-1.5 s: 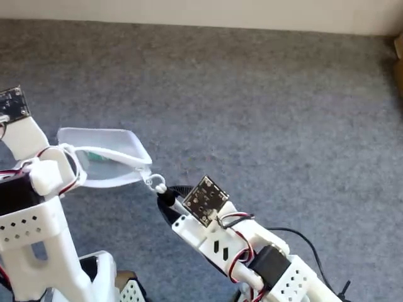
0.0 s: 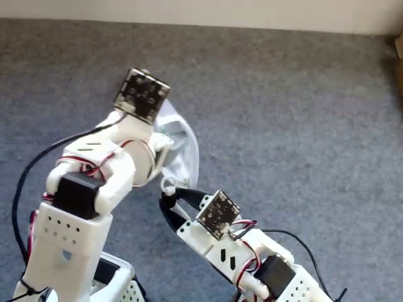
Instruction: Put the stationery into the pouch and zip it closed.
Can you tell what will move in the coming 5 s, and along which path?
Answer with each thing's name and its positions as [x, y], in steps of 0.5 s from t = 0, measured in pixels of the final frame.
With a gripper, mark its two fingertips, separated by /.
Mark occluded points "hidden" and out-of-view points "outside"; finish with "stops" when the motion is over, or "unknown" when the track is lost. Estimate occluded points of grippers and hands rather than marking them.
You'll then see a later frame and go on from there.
translucent zip pouch: [165, 143] [183, 147] [200, 150] [210, 144] [218, 137] [224, 134] [227, 132] [227, 128] [227, 122] stops
green and white glue stick: [166, 135] [184, 138] [202, 140] [209, 139] [216, 136] [223, 132] [225, 130] [225, 126] [224, 119] stops
left gripper: [151, 141]/[161, 146] [161, 138]/[191, 153] [172, 135]/[221, 159] [164, 134]/[204, 168] [158, 135]/[181, 179] [179, 144]/[189, 186] [205, 149]/[210, 179] [211, 146]/[215, 163] [212, 143]/[215, 149] stops
right gripper: [160, 199]/[173, 190] [159, 201]/[172, 191] [159, 202]/[171, 193] [177, 193]/[188, 184] [200, 179]/[211, 173] [219, 169]/[231, 164] [225, 167]/[237, 162] [225, 168]/[238, 162] [227, 166]/[241, 160] [238, 155]/[252, 150] [256, 141]/[269, 137]

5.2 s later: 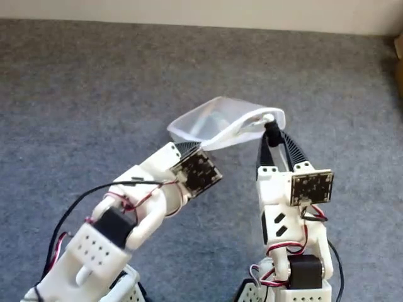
translucent zip pouch: [224, 123] [217, 124] [210, 129] [204, 135] [197, 142] [183, 153] [170, 164] [166, 167] stops
green and white glue stick: [220, 123] hidden hidden hidden [194, 142] [186, 150] [177, 159] [174, 162] stops
pastel pen: [204, 118] hidden hidden hidden [175, 137] [171, 140] [167, 142] stops
left gripper: [201, 143]/[204, 148] [189, 140]/[192, 144] [179, 145]/[183, 150] [172, 154]/[176, 160] [163, 163]/[168, 170] [146, 167]/[153, 174] [129, 171]/[139, 179] [114, 173]/[125, 180] [111, 180]/[121, 185] [111, 188]/[120, 191] [109, 193]/[117, 196]
right gripper: [264, 133]/[280, 130] [272, 131]/[286, 129] [266, 138]/[282, 134] [253, 149]/[273, 142] [240, 160]/[265, 150] [239, 169]/[258, 160] [238, 178]/[252, 171] [250, 186]/[263, 183] [254, 191]/[267, 192] [254, 197]/[265, 198] [254, 203]/[265, 204]

